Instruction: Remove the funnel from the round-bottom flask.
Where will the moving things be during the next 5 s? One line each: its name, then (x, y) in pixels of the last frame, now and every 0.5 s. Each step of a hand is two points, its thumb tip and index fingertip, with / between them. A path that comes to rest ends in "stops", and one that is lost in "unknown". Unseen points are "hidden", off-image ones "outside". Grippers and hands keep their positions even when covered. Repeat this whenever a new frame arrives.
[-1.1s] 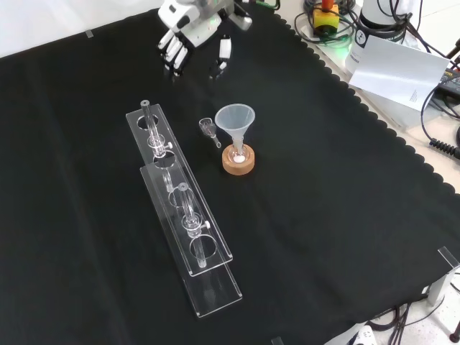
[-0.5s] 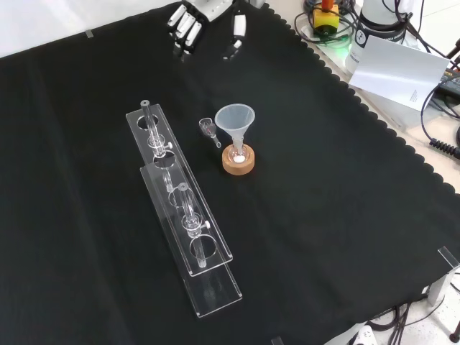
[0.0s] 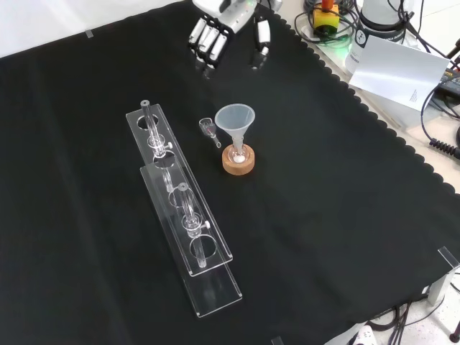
white five-fingered robot hand: (254, 68)/(207, 77) (269, 83)/(218, 96) (273, 96)/(221, 111) (272, 103)/(219, 120) (270, 109)/(216, 127) (267, 114)/(213, 133) (262, 117)/(209, 134) (261, 119)/(208, 136) (259, 120)/(208, 137) (259, 121)/(209, 138) (259, 123)/(211, 140)

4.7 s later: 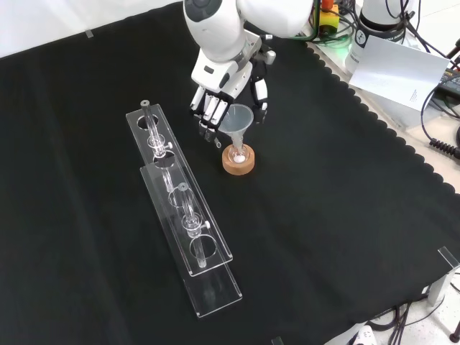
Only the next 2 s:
translucent plastic funnel: (234, 122) (236, 122) (236, 118) (234, 105) (232, 91)
white five-fingered robot hand: (259, 121)/(210, 139) (259, 124)/(212, 141) (259, 121)/(214, 134) (257, 110)/(211, 120) (254, 98)/(207, 106)

